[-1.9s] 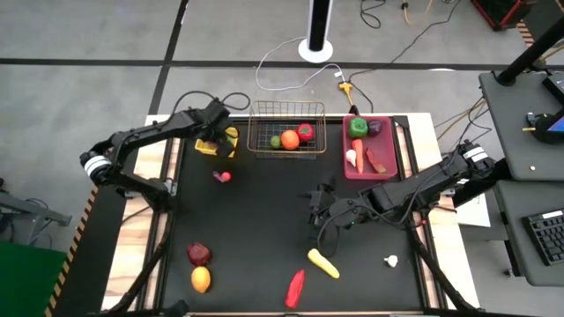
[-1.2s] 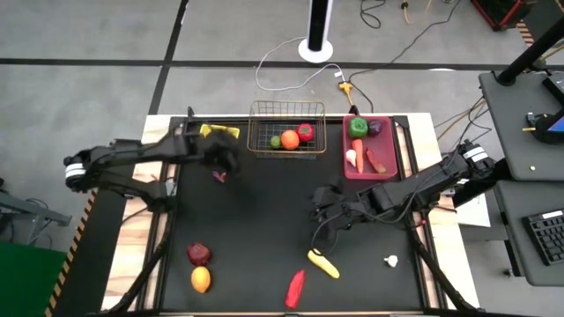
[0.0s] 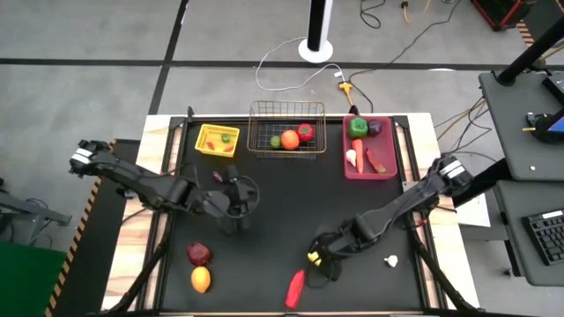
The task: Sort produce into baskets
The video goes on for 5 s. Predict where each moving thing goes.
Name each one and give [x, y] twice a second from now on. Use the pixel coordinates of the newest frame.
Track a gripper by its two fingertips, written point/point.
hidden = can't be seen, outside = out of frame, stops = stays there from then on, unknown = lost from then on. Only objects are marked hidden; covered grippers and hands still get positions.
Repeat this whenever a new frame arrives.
yellow corn cob: [323, 263] [323, 263] [324, 263] [332, 247] [347, 193] [362, 165] [368, 155] stops
left gripper: [242, 210]/[234, 226] [243, 212]/[235, 229] [241, 207]/[233, 224] [242, 209]/[234, 226] [243, 208]/[234, 225] [244, 210]/[235, 227] [244, 210]/[235, 227] [243, 210]/[235, 226] [247, 221]/[237, 236] [243, 232]/[231, 247] [243, 232]/[231, 247]
right gripper: [313, 249]/[327, 265] [314, 269]/[330, 256] [321, 267]/[328, 258] [328, 252]/[335, 243] [342, 196]/[351, 190] [356, 167]/[366, 163] [362, 157]/[372, 154] [361, 160]/[374, 156] [360, 159]/[375, 155] [354, 172]/[367, 168] [346, 209]/[360, 202]

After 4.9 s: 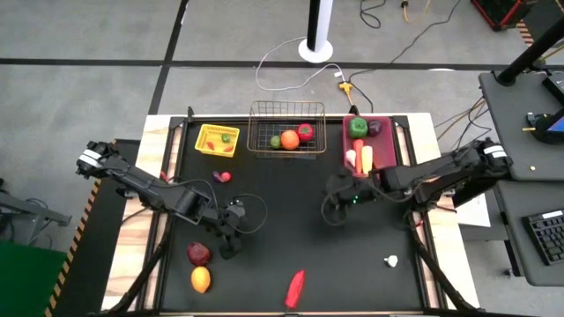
white mushroom: [391, 261] [391, 261] [391, 261] hidden hidden hidden hidden hidden [352, 252] [310, 195] [295, 189]
right gripper: [347, 202]/[360, 195] [343, 239]/[356, 230] [373, 262]/[385, 251] [379, 265]/[393, 253] [384, 266]/[397, 255] [386, 266]/[396, 256] [387, 265]/[396, 256] [383, 265]/[392, 256] [350, 256]/[355, 247] [312, 199]/[313, 191] [297, 194]/[297, 185]

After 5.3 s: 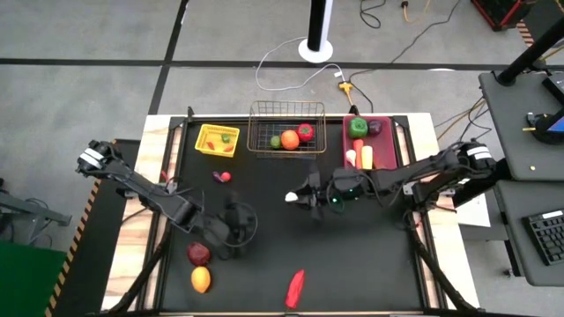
white mushroom: [292, 197] [290, 188] [289, 174] [289, 168] [289, 161] [289, 155] [324, 155] [351, 158] [354, 164] [354, 167] [353, 169]
left gripper: [241, 232]/[233, 247] [253, 223]/[248, 235] [264, 210]/[259, 217] [264, 202]/[261, 209] [264, 193]/[262, 200] [264, 184]/[264, 191] [263, 182]/[263, 189] [261, 181]/[262, 188] [257, 183]/[258, 189] [243, 185]/[241, 195] [228, 193]/[221, 207]
right gripper: [293, 202]/[293, 192] [291, 193]/[292, 183] [290, 180]/[291, 169] [290, 173]/[291, 163] [289, 166]/[291, 157] [289, 159]/[291, 151] [323, 159]/[326, 151] [349, 162]/[353, 154] [352, 168]/[357, 160] [352, 171]/[357, 162] [350, 172]/[357, 161]

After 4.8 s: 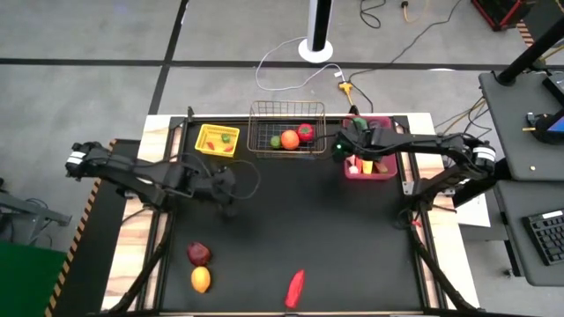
dark red apple: [198, 254] [198, 254] [198, 254] [198, 254] [198, 254] [198, 254] hidden hidden [275, 117] [280, 114] [279, 115]
left gripper: [231, 186]/[227, 199] [223, 203]/[211, 220] [214, 239]/[193, 253] [214, 244]/[192, 258] [213, 247]/[191, 261] [209, 247]/[191, 261] [209, 245]/[192, 257] [237, 186]/[227, 202] [267, 132]/[259, 147] [285, 108]/[276, 123] [286, 110]/[275, 124]

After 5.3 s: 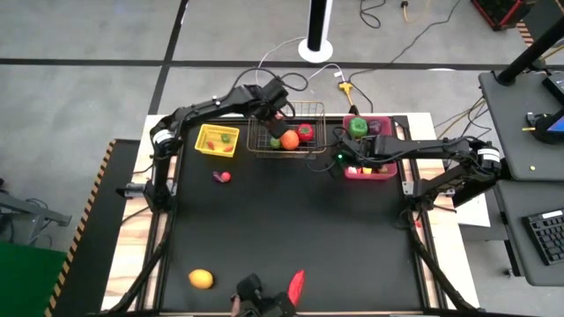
dark red apple: [275, 118] [271, 127] hidden [270, 132] stops
yellow lemon: [201, 278] [201, 278] [201, 278] [201, 278] [201, 278] hidden hidden hidden hidden [241, 228] [271, 205]
left gripper: [282, 114]/[270, 127] [283, 119]/[264, 132] [275, 132]/[260, 150] [248, 176]/[234, 198] [222, 240]/[200, 259] [214, 268]/[189, 283] [213, 269]/[189, 285] [212, 270]/[189, 286] [211, 269]/[194, 285] [238, 219]/[235, 238] [267, 195]/[267, 215]
right gripper: [348, 170]/[356, 156] [348, 170]/[356, 156] [348, 170]/[356, 156] [348, 170]/[356, 156] [348, 170]/[355, 156] [347, 171]/[355, 157] [347, 171]/[355, 157] [346, 171]/[354, 157] [346, 171]/[354, 157] [337, 180]/[343, 162] [314, 205]/[312, 182]

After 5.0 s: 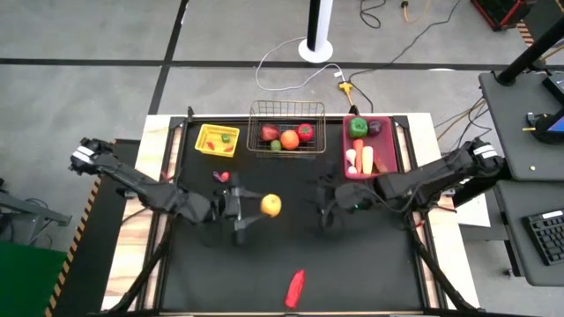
yellow lemon: [271, 205] [272, 199] [277, 197] [279, 197] [280, 195] [281, 193] [287, 157] [287, 127] [283, 120] stops
left gripper: [267, 195]/[267, 215] [269, 189]/[271, 207] [273, 187]/[276, 204] [275, 187]/[278, 203] [276, 185]/[278, 203] [276, 183]/[278, 203] [265, 184]/[269, 204] [255, 185]/[261, 204] [251, 185]/[259, 203] stops
right gripper: [314, 205]/[312, 182] [303, 211]/[300, 186] [293, 217]/[286, 189] [285, 215]/[278, 187] [283, 210]/[277, 185] [281, 206]/[278, 182] [284, 167]/[286, 148] [283, 134]/[289, 119] [279, 128]/[286, 113] stops

